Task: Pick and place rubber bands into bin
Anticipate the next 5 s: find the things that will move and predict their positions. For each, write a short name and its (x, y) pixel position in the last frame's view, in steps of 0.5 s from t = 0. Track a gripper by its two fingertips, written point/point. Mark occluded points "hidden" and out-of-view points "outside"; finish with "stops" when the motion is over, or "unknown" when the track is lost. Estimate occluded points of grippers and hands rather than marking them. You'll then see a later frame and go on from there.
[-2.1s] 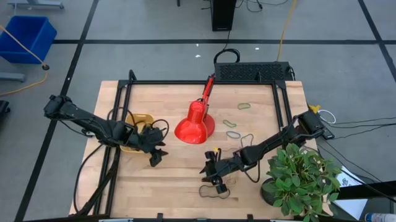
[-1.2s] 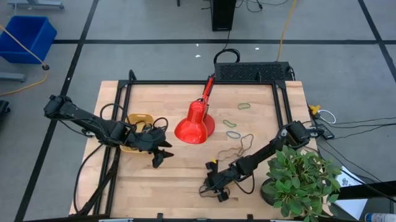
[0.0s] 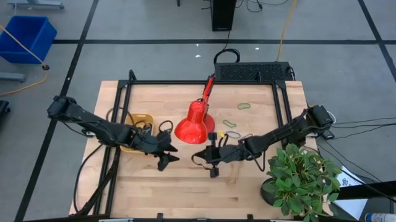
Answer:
black rubber band: (202, 163) (202, 161) (202, 160) (199, 158) (187, 155) (163, 142) (147, 136) (143, 136) stops
robot's left gripper: (178, 151)/(180, 159) (193, 157)/(193, 166) (197, 156)/(197, 162) (197, 159)/(197, 159) (193, 159)/(193, 159) (174, 144)/(174, 144) (149, 123)/(149, 123) (143, 125)/(143, 125) (140, 131)/(140, 131) stops

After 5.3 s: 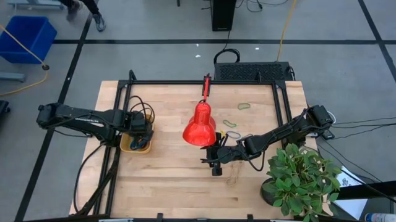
black rubber band: (142, 137) (142, 137) (142, 137) (142, 137) (142, 137) hidden hidden (143, 129) stops
thin brown rubber band: hidden hidden hidden (230, 154) (230, 154) hidden hidden hidden (203, 149) stops
robot's left gripper: (138, 131)/(143, 133) (137, 130)/(144, 133) (137, 130)/(144, 133) (137, 130)/(144, 133) (142, 130)/(147, 133) (170, 132)/(172, 134) (184, 147)/(185, 152) (197, 151)/(197, 156) (198, 150)/(198, 155) (198, 148)/(198, 153) (201, 151)/(201, 156)
robot's right gripper: (201, 158)/(201, 149) (213, 158)/(212, 149) (221, 155)/(220, 146) (226, 153)/(226, 148) (217, 152)/(217, 152) (208, 148)/(208, 148) (203, 146)/(203, 146) stops

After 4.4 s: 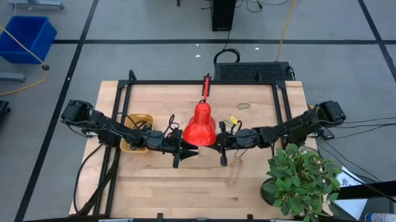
thin brown rubber band: (203, 149) (203, 149) (202, 150) hidden hidden hidden (165, 129) hidden hidden hidden hidden
robot's left gripper: (198, 148)/(198, 153) (199, 150)/(199, 155) (202, 153)/(202, 157) (202, 154)/(202, 154) (202, 154)/(202, 154) (189, 145)/(189, 145) (165, 129)/(165, 129) (150, 127)/(150, 127) (136, 123)/(136, 123) (143, 128)/(143, 129) (141, 134)/(141, 134)
robot's right gripper: (203, 143)/(203, 143) (203, 143)/(203, 143) (203, 144)/(203, 144) (203, 144)/(203, 143) (205, 154)/(205, 147) (213, 168)/(210, 160) (216, 169)/(213, 161) (215, 167)/(213, 159) (214, 164)/(212, 155) stops

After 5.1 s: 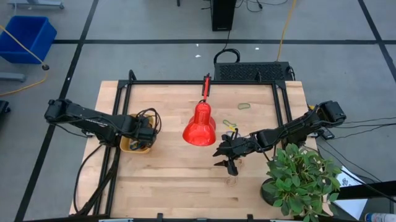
tan rubber band: (234, 172) (234, 172) (234, 172) (234, 172) (234, 173) (228, 169) (219, 164) (210, 161) (200, 159) (192, 158) (192, 158)
robot's left gripper: (140, 134)/(141, 135) (139, 134)/(142, 136) (137, 134)/(142, 137) (136, 132)/(144, 138) (136, 133)/(144, 138) (137, 133)/(145, 138) (139, 131)/(147, 137) (166, 134)/(172, 142) (186, 146)/(189, 155) (197, 157)/(197, 167) (196, 162)/(196, 164)
robot's right gripper: (214, 164)/(213, 156) (214, 164)/(213, 156) (223, 168)/(221, 159) (234, 164)/(230, 156) (236, 163)/(233, 156) (233, 162)/(233, 162) (214, 163)/(214, 163) (205, 149)/(205, 149) (201, 147)/(201, 147) (192, 153)/(192, 153) (192, 153)/(192, 153)

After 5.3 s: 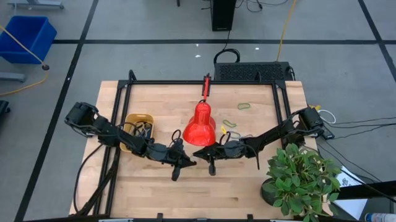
tan rubber band: (192, 158) (187, 154) (181, 149) (167, 146) (151, 144) (137, 142) stops
robot's left gripper: (196, 164)/(196, 164) (196, 163)/(196, 163) (189, 155)/(189, 155) (166, 130)/(166, 130) (139, 125)/(139, 125) (139, 133)/(140, 133) (139, 132)/(139, 133) (137, 132)/(141, 134) (141, 131)/(146, 134) stops
robot's right gripper: (193, 153)/(193, 153) (193, 157)/(193, 153) (206, 154)/(206, 145) (217, 150)/(218, 142) (218, 150)/(220, 143) (215, 150)/(217, 142) (221, 152)/(222, 144) (237, 146)/(238, 139) (240, 142)/(239, 136) (239, 146)/(236, 141) (240, 147)/(238, 142)

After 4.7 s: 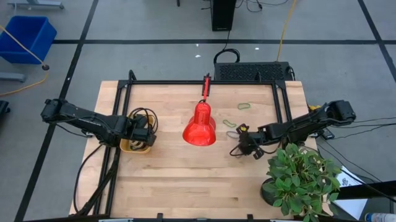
tan rubber band: (137, 142) (137, 142) (137, 142) (137, 142) (137, 142) (137, 142) (138, 139) (140, 133) stops
gray rubber band: (245, 146) (245, 146) (244, 147) (241, 146) (230, 147) (217, 150) (212, 153) (202, 157) (199, 158) (198, 160) (201, 162)
robot's left gripper: (141, 131)/(147, 134) (141, 131)/(147, 134) (142, 131)/(147, 134) (144, 132)/(149, 135) (148, 133)/(153, 136) (162, 135)/(166, 139) (180, 144)/(182, 150) (193, 158)/(193, 165) (196, 159)/(196, 165) (197, 155)/(197, 161) (197, 158)/(197, 159)
robot's right gripper: (241, 145)/(238, 141) (241, 148)/(238, 143) (246, 148)/(244, 145) (244, 146)/(244, 146) (232, 144)/(232, 144) (218, 141)/(218, 141) (209, 147)/(209, 147) (199, 153)/(199, 153) stops

